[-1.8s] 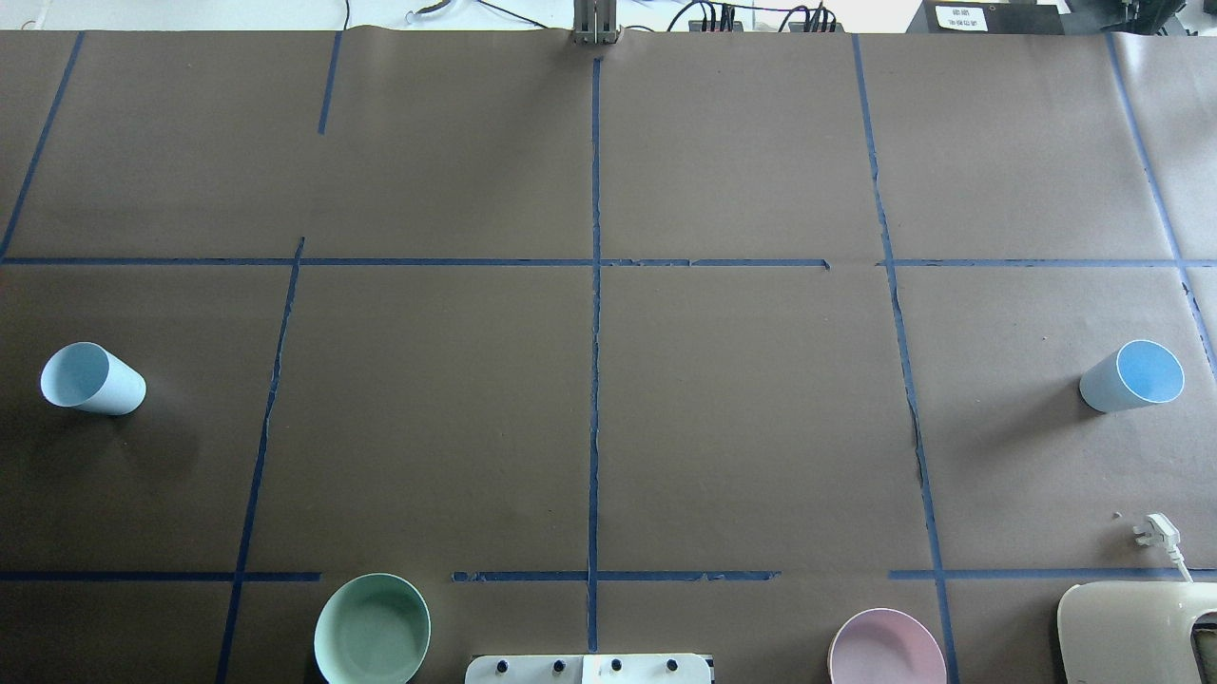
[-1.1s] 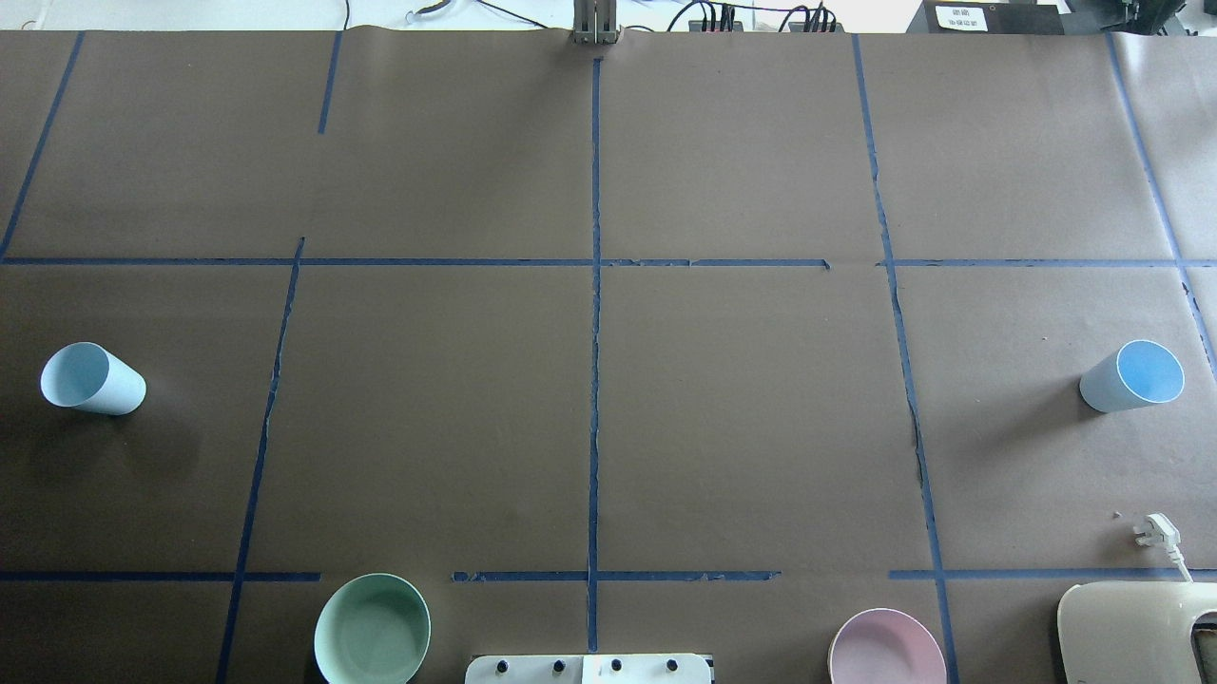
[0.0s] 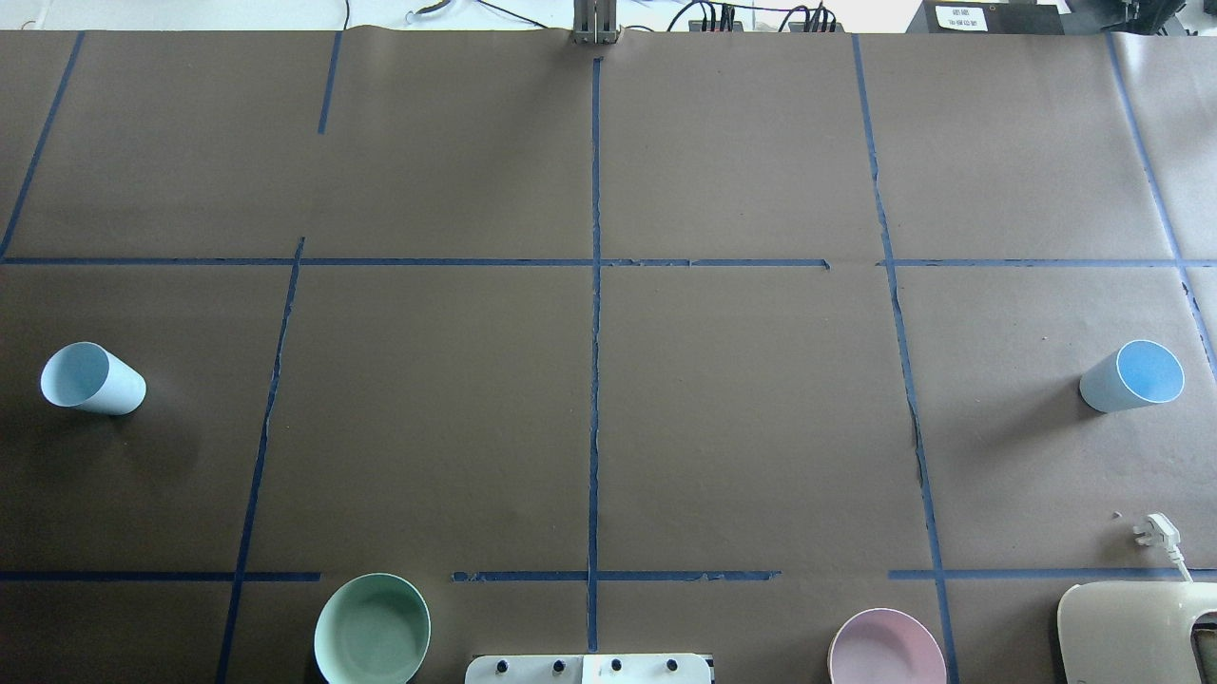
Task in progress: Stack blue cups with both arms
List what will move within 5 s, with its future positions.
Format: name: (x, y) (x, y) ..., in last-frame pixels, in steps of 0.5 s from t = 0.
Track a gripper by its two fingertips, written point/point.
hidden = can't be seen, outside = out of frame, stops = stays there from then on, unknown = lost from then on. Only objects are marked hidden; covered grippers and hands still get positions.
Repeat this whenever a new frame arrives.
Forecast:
pale blue cup: (91, 380) (91, 380) (91, 380) (91, 380) (91, 380) (98, 373) (261, 330) (530, 329) (572, 346) (597, 360) (595, 365)
robot's left gripper: outside outside outside/(54, 381) outside/(72, 382) (17, 376)/(86, 380) (61, 380)/(82, 382) (227, 338)/(230, 337) (513, 344)/(515, 343) (572, 367)/(575, 366) (570, 373)/(574, 373) (556, 360)/(597, 351)

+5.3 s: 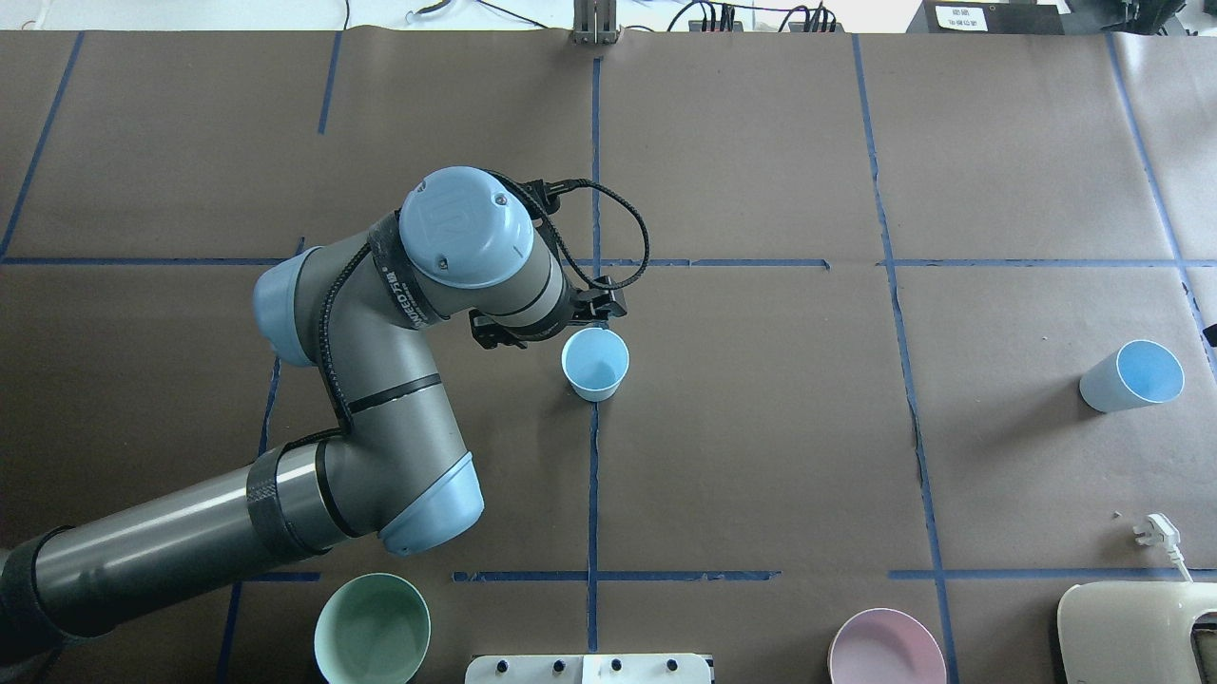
darker blue cup: (1133, 376) (1133, 376) (1132, 376) (1113, 370) (1036, 342) (856, 286) (690, 277) (613, 298) (603, 315) (598, 327) (595, 345)
robot's left gripper: (530, 339)/(599, 322) (518, 328)/(592, 310) (518, 323)/(592, 303) (506, 315)/(582, 295) (477, 288)/(556, 264) (368, 266)/(447, 237) (296, 262)/(375, 239) stops
robot's right gripper: (1208, 337)/outside (1161, 362)/outside (1149, 375)/(1205, 370) (1131, 383)/(1154, 380) (1068, 350)/(1070, 350) (866, 294)/(869, 294) (689, 290)/(692, 291) (631, 314)/(633, 315) (625, 330)/(628, 331) (625, 339)/(628, 339) (624, 352)/(627, 353)

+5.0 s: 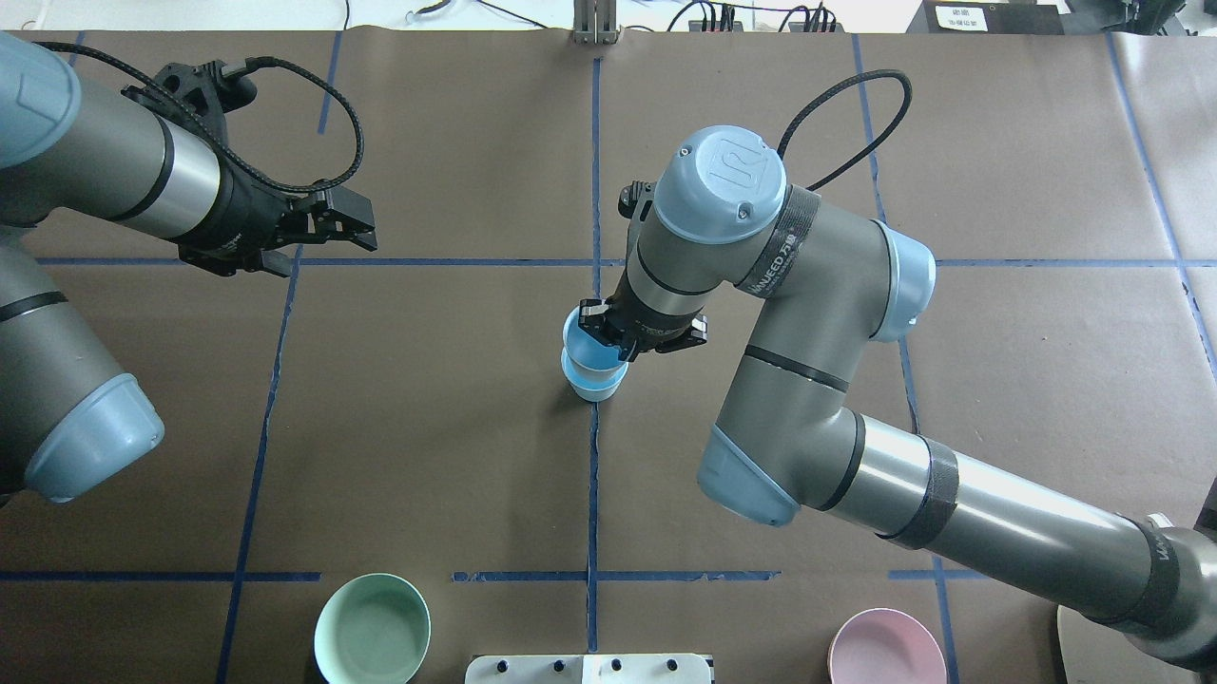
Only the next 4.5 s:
robot's left gripper: (293, 266)/(371, 242) (292, 265)/(371, 241) (243, 273)/(323, 260) (42, 225)/(123, 233) outside outside outside outside outside outside
robot's right gripper: (624, 352)/(627, 353) (609, 351)/(638, 354) (695, 300)/(771, 312) (945, 242)/(1021, 241) (1175, 236)/outside outside outside outside outside outside

